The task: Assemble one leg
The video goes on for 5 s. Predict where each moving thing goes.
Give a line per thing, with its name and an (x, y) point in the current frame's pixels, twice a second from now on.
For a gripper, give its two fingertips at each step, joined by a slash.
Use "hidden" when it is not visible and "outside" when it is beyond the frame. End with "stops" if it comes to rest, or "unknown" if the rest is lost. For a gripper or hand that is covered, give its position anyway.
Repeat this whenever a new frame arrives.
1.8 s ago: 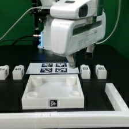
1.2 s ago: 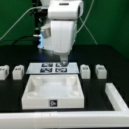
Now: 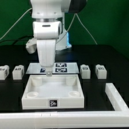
white square tabletop: (53, 92) (53, 92) (53, 92) (52, 92) (52, 93) (63, 94) (83, 98) (84, 98) (84, 99) stops
gripper: (49, 75)/(50, 67) (50, 85)/(51, 77) (50, 86)/(51, 79) (51, 83)/(51, 82) (51, 83)/(51, 82) (59, 83)/(59, 82) (75, 88)/(75, 87) (76, 89)/(76, 88) (76, 91)/(75, 86) (77, 93)/(75, 84) (75, 84)/(74, 76)

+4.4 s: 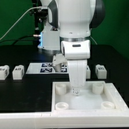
gripper: (77, 93)/(75, 84) (75, 89)/(74, 80) (80, 74)/(83, 67) (96, 69)/(109, 64) (95, 68)/(113, 64) (98, 65)/(116, 63) (95, 64)/(114, 62) (94, 65)/(112, 65) (93, 66)/(110, 66) (94, 68)/(110, 68) (96, 69)/(112, 69)

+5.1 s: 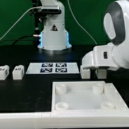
white table leg with tags: (101, 72) (102, 72) (102, 72) (104, 67) (107, 56) (111, 45) (114, 46) (118, 43) (102, 46) (97, 52) (102, 59)
gripper: (96, 69)/(112, 69) (98, 70)/(108, 70) (99, 70)/(106, 70) (100, 69)/(107, 69) (102, 45)/(111, 45) (104, 43)/(114, 42) (110, 44)/(119, 42) (111, 39)/(121, 38) (108, 41)/(117, 39) (90, 48)/(101, 47) (95, 55)/(106, 54)

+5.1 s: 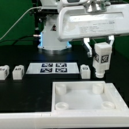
white table leg with tags: (102, 59) (105, 72) (107, 80) (108, 85) (109, 88) (109, 90) (108, 91) stops
gripper: (95, 56)/(106, 54) (97, 68)/(108, 67) (100, 76)/(111, 75) (100, 82)/(111, 80) (101, 85)/(112, 84) (101, 89)/(112, 87) (101, 89)/(112, 87) (94, 90)/(118, 86) (94, 90)/(118, 86) (95, 81)/(120, 77) (96, 85)/(121, 79)

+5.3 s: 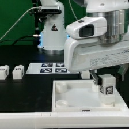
white table leg with tags: (107, 91) (108, 91) (107, 93) (108, 93) (109, 94) stops
gripper: (97, 85)/(121, 80) (102, 83)/(115, 82) (102, 84)/(113, 86) (106, 83)/(111, 87) (102, 82)/(118, 87) (98, 85)/(126, 85) (99, 89)/(126, 86) (105, 88)/(119, 88) (107, 87)/(115, 90) (103, 86)/(121, 91) (97, 89)/(125, 87)

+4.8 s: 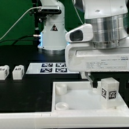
gripper: (98, 87)/(126, 88) (99, 95)/(122, 88) (105, 92)/(119, 90) (103, 92)/(116, 93) (105, 90)/(112, 94) (108, 90)/(113, 95) (100, 90)/(125, 94) (97, 93)/(126, 91) (103, 92)/(117, 93) (102, 91)/(111, 95) (106, 90)/(107, 96)

